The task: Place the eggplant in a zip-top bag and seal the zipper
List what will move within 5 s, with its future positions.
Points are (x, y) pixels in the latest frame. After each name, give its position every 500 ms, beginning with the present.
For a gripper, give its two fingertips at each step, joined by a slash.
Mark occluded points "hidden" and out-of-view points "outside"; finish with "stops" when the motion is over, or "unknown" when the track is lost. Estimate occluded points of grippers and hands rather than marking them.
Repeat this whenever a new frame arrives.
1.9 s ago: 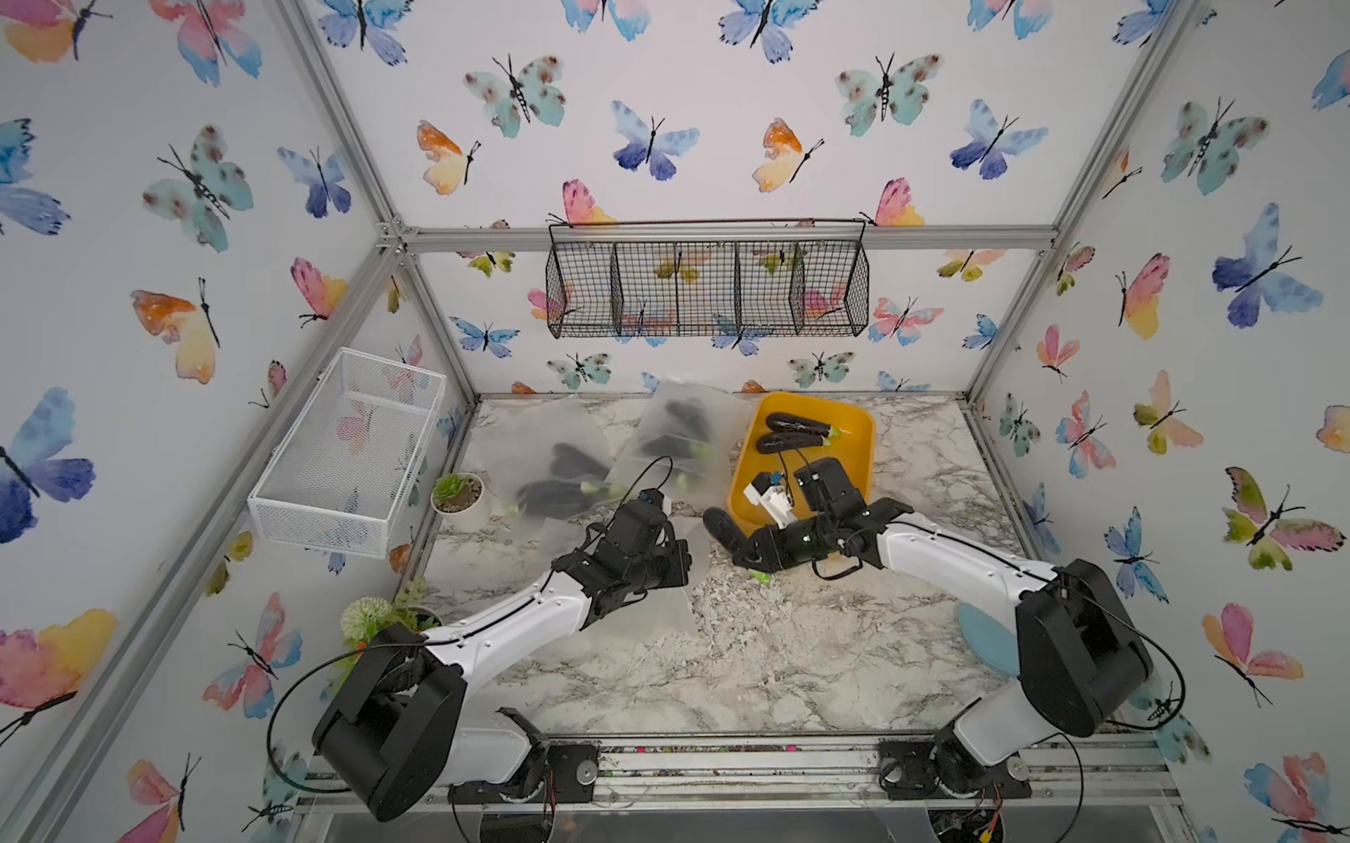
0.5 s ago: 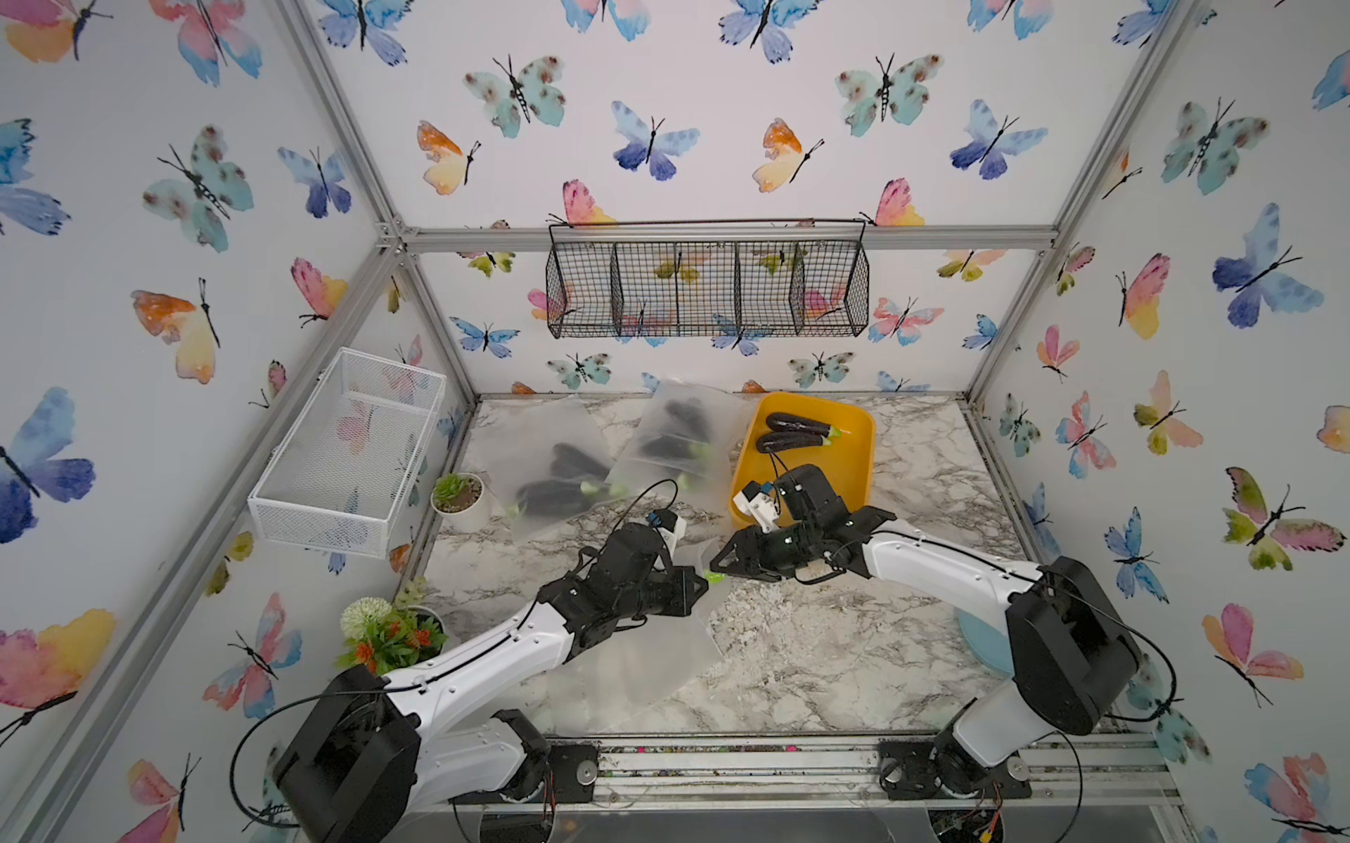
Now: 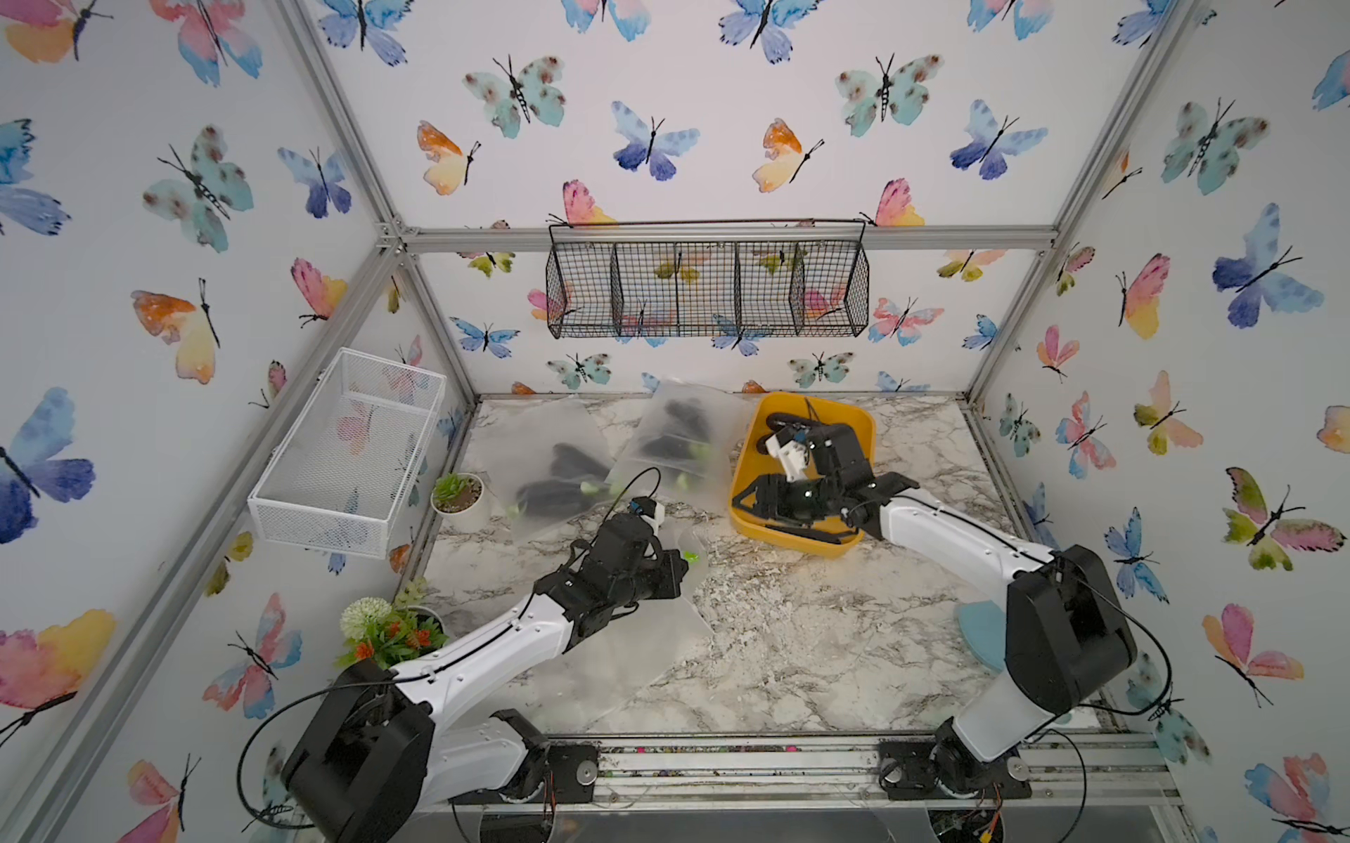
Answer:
dark purple eggplant: (791, 440) (791, 440) (792, 439) (794, 442) (786, 460) (747, 516) (730, 529) (720, 529) (714, 548) (711, 546) (707, 540)
translucent zip-top bag: (624, 611) (637, 584) (636, 586) (629, 584) (625, 587) (629, 595) stops
robot's left gripper: (686, 567)/(687, 567) (704, 540)/(706, 541) (705, 549)/(706, 549) (701, 550)/(703, 550) (691, 543)/(692, 543) (704, 548)/(705, 548) stops
robot's right gripper: (736, 500)/(755, 505) (773, 449)/(790, 464) (771, 427)/(780, 447) (779, 426)/(781, 441) (774, 448)/(782, 459) (724, 540)/(736, 544) (699, 545)/(723, 545) (717, 513)/(743, 509) (736, 519)/(750, 518) (730, 540)/(747, 538) (729, 558)/(736, 558)

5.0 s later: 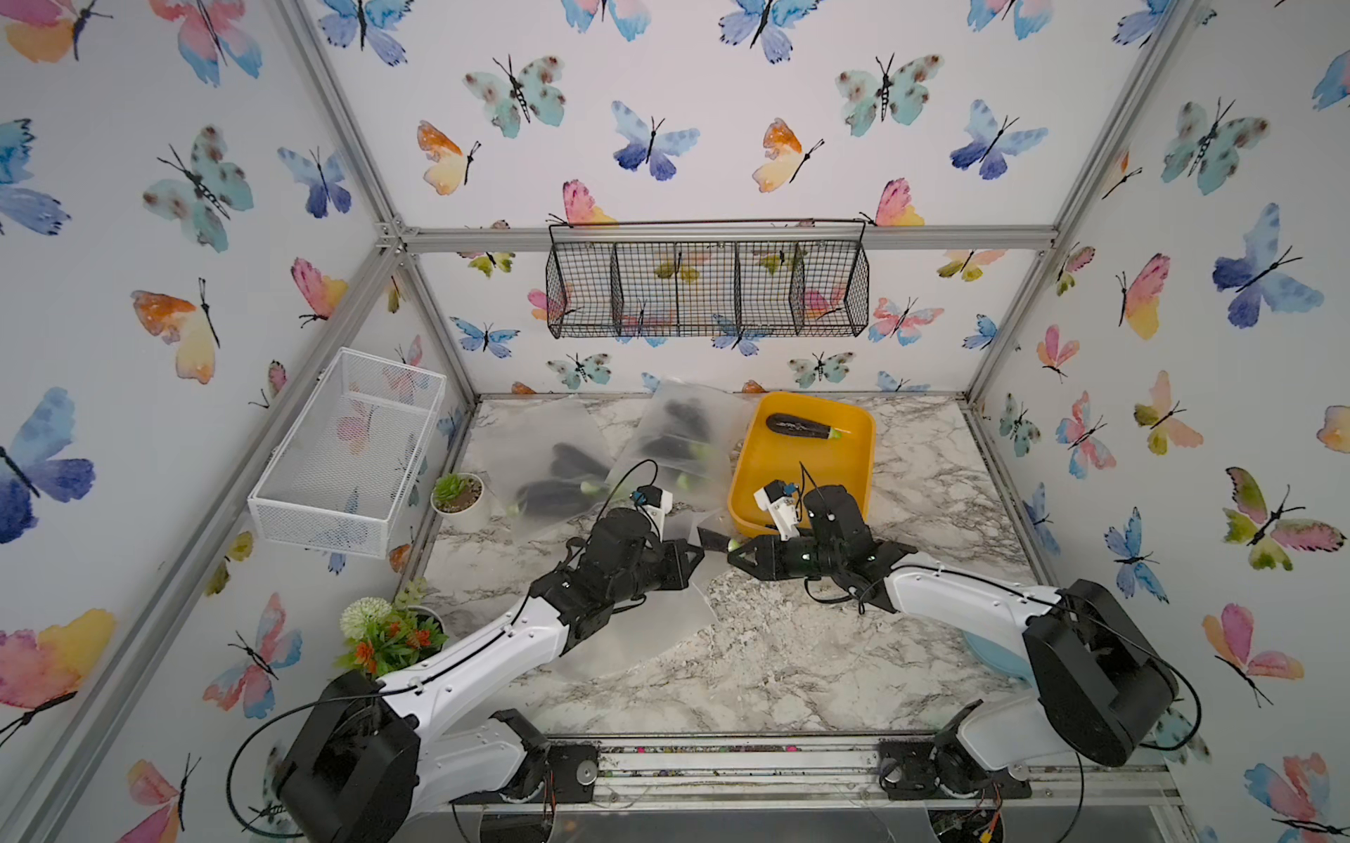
dark purple eggplant: (802, 426) (802, 426) (802, 426) (802, 426) (802, 419) (806, 426) (801, 444) (750, 517) (716, 533) (694, 542) (671, 546)
robot's right gripper: (729, 558)/(736, 558) (699, 555)/(715, 553) (774, 455)/(795, 462) (787, 423)/(802, 444) (792, 405)/(799, 429) (796, 411)/(798, 425) (801, 424)/(809, 435) (732, 524)/(742, 530) (698, 526)/(710, 529) (708, 519)/(728, 519) (707, 529)/(724, 530)

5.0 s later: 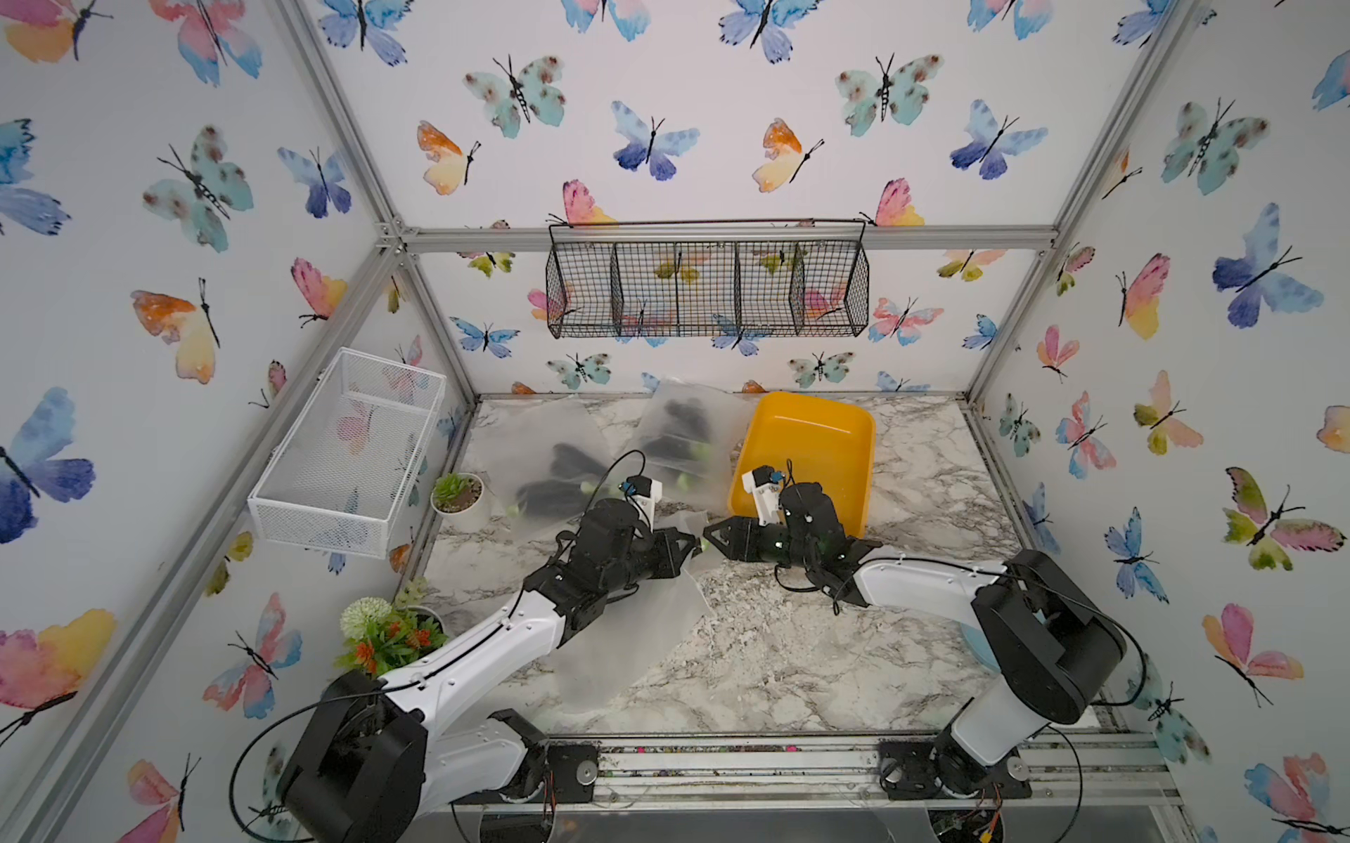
dark purple eggplant: hidden (802, 533) (802, 533) (804, 533) (816, 529) (823, 521) (823, 521) (821, 517) (806, 474) (749, 582) (736, 586)
translucent zip-top bag: (633, 605) (627, 600) (618, 599) (611, 602) (607, 598) (608, 596) (610, 596) (616, 597) (620, 601) (629, 609) (639, 634)
robot's left gripper: (692, 540)/(693, 540) (689, 538)/(691, 538) (688, 545)/(689, 545) (683, 546)/(684, 546) (678, 546)/(679, 546) (680, 546)/(681, 546) (684, 544)/(685, 544) (690, 547)/(691, 547) (695, 549)/(696, 549) (704, 560)/(705, 561) (726, 589)/(727, 590)
robot's right gripper: (707, 529)/(724, 530) (779, 485)/(802, 485) (780, 515)/(798, 497) (781, 540)/(796, 517) (784, 514)/(793, 501) (790, 495)/(800, 486) (798, 487)/(824, 473) (816, 536)/(835, 527) (797, 492)/(814, 483) (748, 598)/(759, 586) (731, 596)/(742, 585)

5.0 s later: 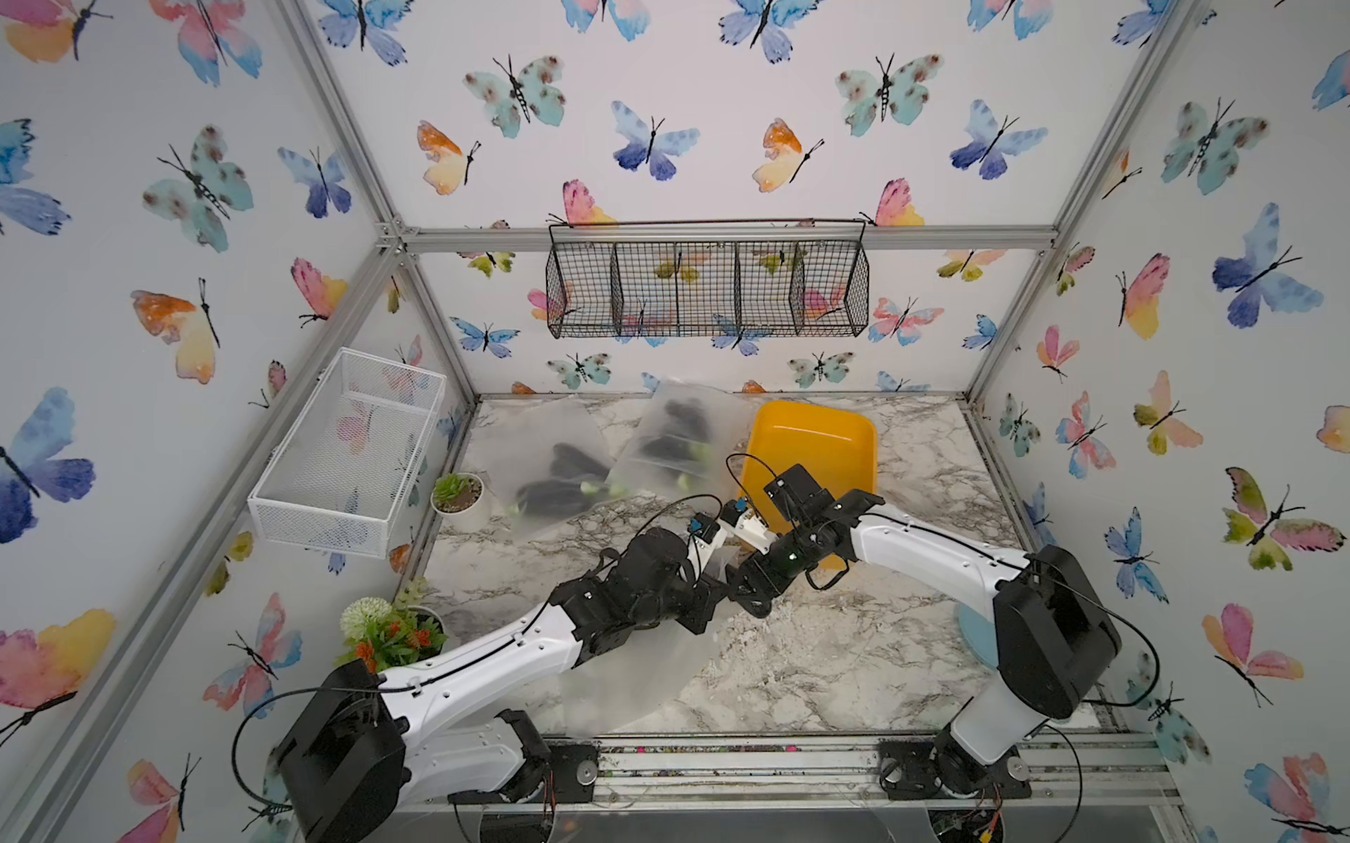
dark purple eggplant: hidden (631, 632) (631, 627) (645, 620) (664, 602) (684, 583) (711, 592) (710, 590) (703, 587) (696, 581) hidden
dark purple eggplant: (736, 586) (705, 577) (697, 568) (687, 570) (696, 565) (705, 560) (724, 573) (719, 576) (712, 575) (706, 574) hidden
translucent zip-top bag: (639, 634) (633, 628) (638, 619) (656, 601) (675, 572) (694, 543) (711, 531) (687, 537) (673, 538) (663, 529) (657, 525)
robot's left gripper: (726, 589)/(727, 590) (709, 576)/(710, 576) (718, 565)/(719, 565) (724, 560)/(725, 560) (718, 551)/(719, 551) (712, 503)/(713, 503) (724, 465)/(726, 466) (640, 504)/(641, 504) (628, 495)/(629, 495) (614, 491)/(615, 491) (612, 488)/(613, 487)
robot's right gripper: (731, 596)/(742, 585) (725, 578)/(742, 566) (744, 575)/(752, 571) (717, 549)/(731, 542) (732, 536)/(744, 530) (718, 463)/(722, 461) (730, 432)/(742, 421) (721, 485)/(740, 468) (709, 514)/(725, 488) (660, 555)/(675, 519) (635, 576)/(651, 543)

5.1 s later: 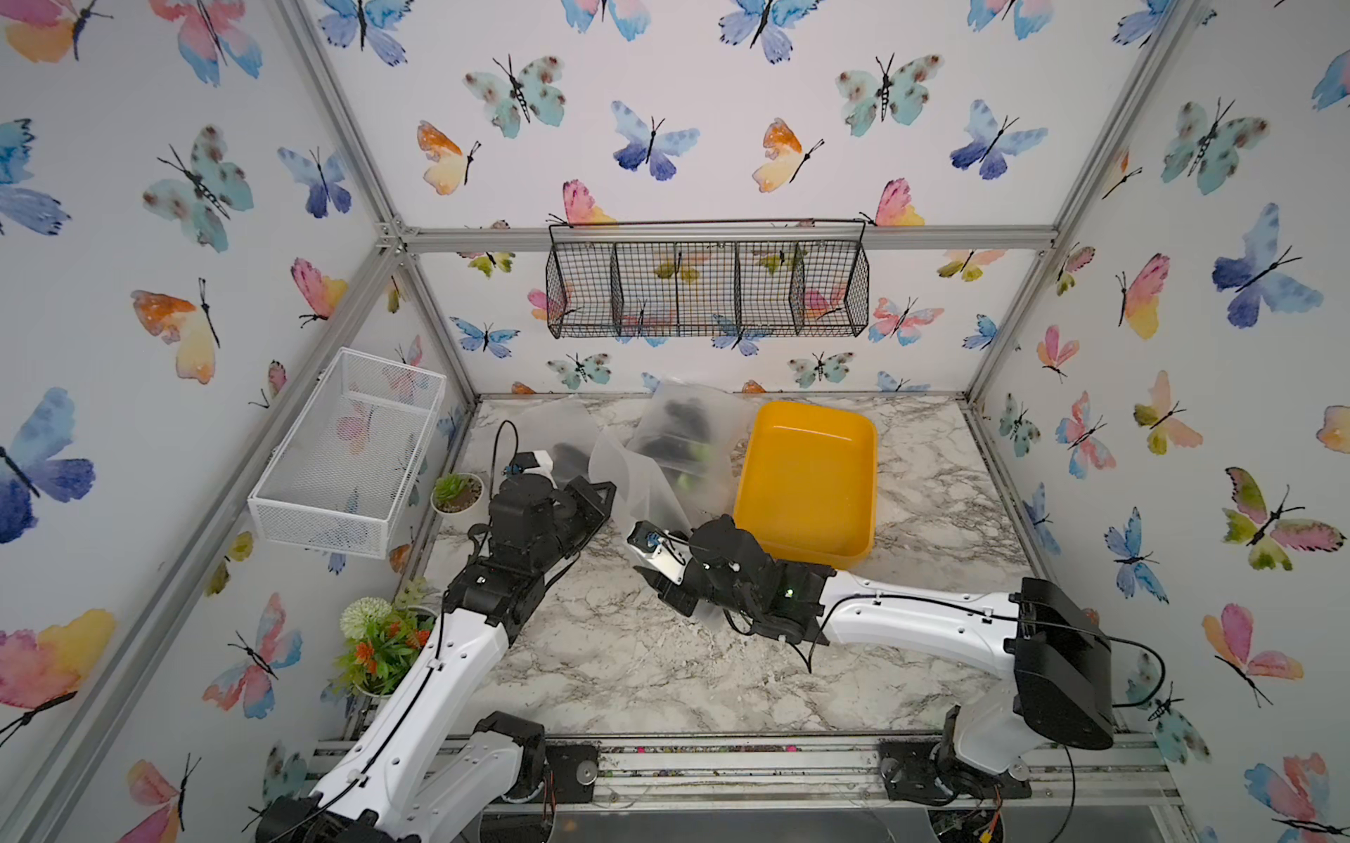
dark purple eggplant: hidden hidden hidden (665, 629) (689, 615) (699, 610) (700, 611) (704, 616) (705, 617) (708, 612) (715, 601)
dark purple eggplant: hidden hidden hidden (646, 626) (668, 615) (678, 612) (679, 613) (683, 617) (683, 617) (687, 612) (694, 601)
dark purple eggplant: hidden hidden hidden (629, 618) (650, 610) (658, 607) (658, 607) (661, 609) (662, 609) (666, 605) (673, 596)
dark purple eggplant: hidden hidden hidden (687, 633) (713, 616) (724, 610) (725, 611) (729, 616) (730, 617) (734, 612) (742, 601)
translucent zip-top bag: (656, 525) (658, 523) (607, 483) (661, 569) (686, 569) (698, 571) (700, 575) (705, 579) (707, 580) (708, 574) (711, 561)
robot's left gripper: (612, 488)/(613, 487) (609, 483)/(612, 479) (539, 421)/(553, 415) (604, 443)/(640, 450) (678, 468)/(700, 510) (714, 467)/(724, 508) (726, 477)/(730, 502) (723, 484)/(725, 498) (722, 486)/(722, 489) (720, 474)/(721, 476) (712, 463)/(712, 465)
robot's right gripper: (636, 568)/(648, 546) (649, 525)/(650, 523) (610, 486)/(611, 483) (692, 482)/(692, 481) (716, 504)/(716, 503) (727, 503)/(728, 501) (726, 501)/(726, 500) (732, 494)/(733, 492) (735, 487)/(736, 486) (741, 478)/(741, 476) (754, 465)/(754, 463)

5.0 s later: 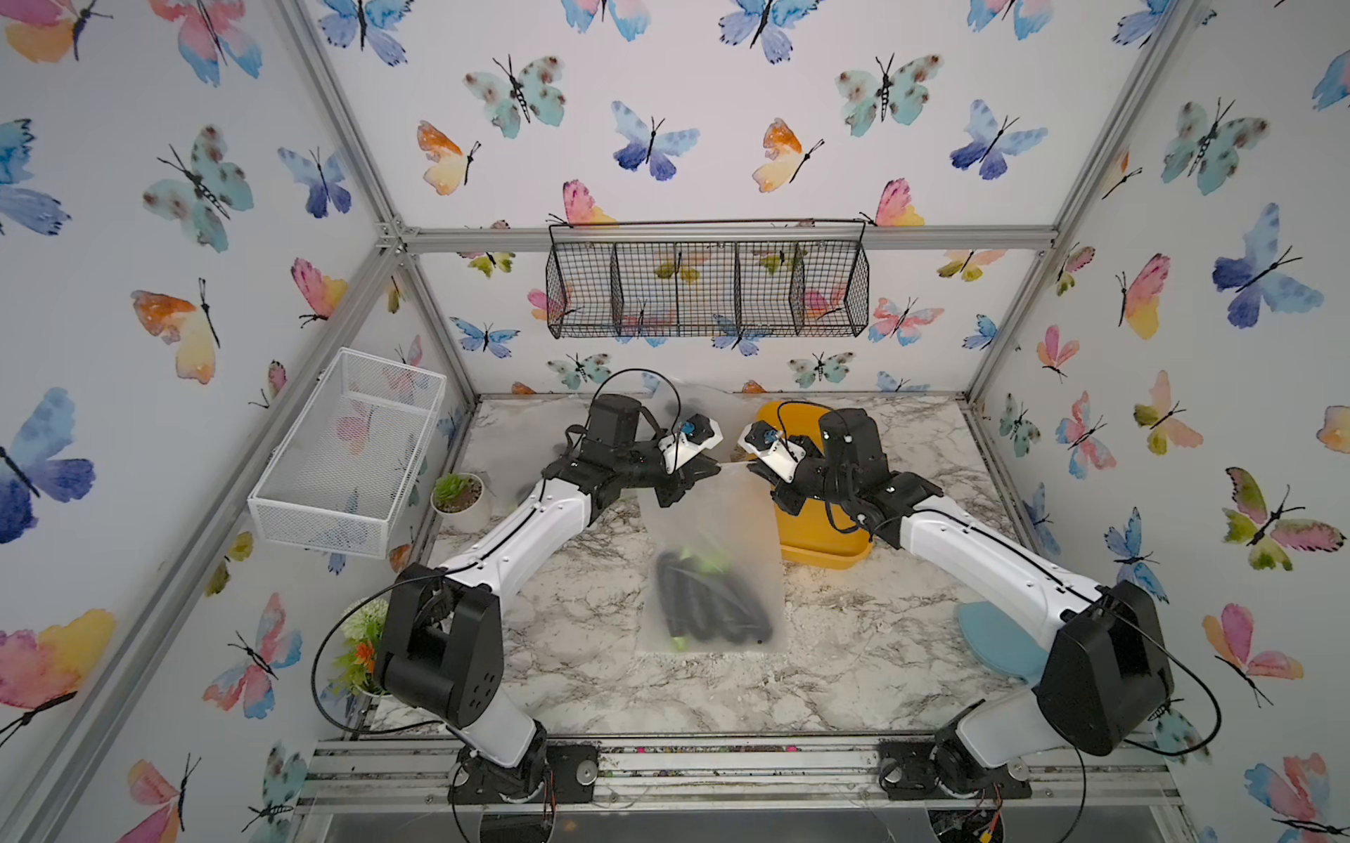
dark purple eggplant: (715, 601) (730, 588) (726, 586) (724, 584) (702, 584) (675, 588) (673, 590) (673, 590) (675, 608) (689, 609) (691, 610)
dark purple eggplant: (694, 601) (707, 590) (702, 588) (701, 586) (680, 591) (654, 601) (652, 603) (652, 603) (656, 613) (665, 614) (667, 614)
dark purple eggplant: (673, 596) (683, 588) (679, 586) (677, 584) (658, 593) (635, 609) (635, 611) (635, 611) (637, 619) stops
dark purple eggplant: (742, 601) (753, 588) (749, 586) (747, 584) (724, 578) (698, 575) (694, 575) (694, 577) (698, 601) (714, 605) (717, 606)
translucent zip-top bag: (711, 561) (721, 544) (717, 544) (714, 542) (682, 539) (643, 546) (648, 554) (645, 561) (661, 576) (673, 577) (674, 577)
robot's left gripper: (712, 463)/(712, 465) (662, 457)/(663, 459) (637, 459)/(638, 461) (628, 457)/(629, 459) (603, 461)/(605, 462) (535, 527)/(537, 527) (553, 496)/(580, 497) (581, 533)/(606, 529) (601, 481)/(623, 475) (621, 502)/(643, 497) (531, 502)/(584, 490)
robot's right gripper: (754, 465)/(754, 463) (765, 452)/(766, 450) (763, 451)/(764, 450) (761, 450)/(762, 448) (734, 450)/(736, 448) (681, 474)/(693, 455) (715, 532)/(730, 516) (686, 579)/(699, 563) (699, 640)/(711, 624) (710, 557)/(732, 539) (850, 484)/(905, 479)

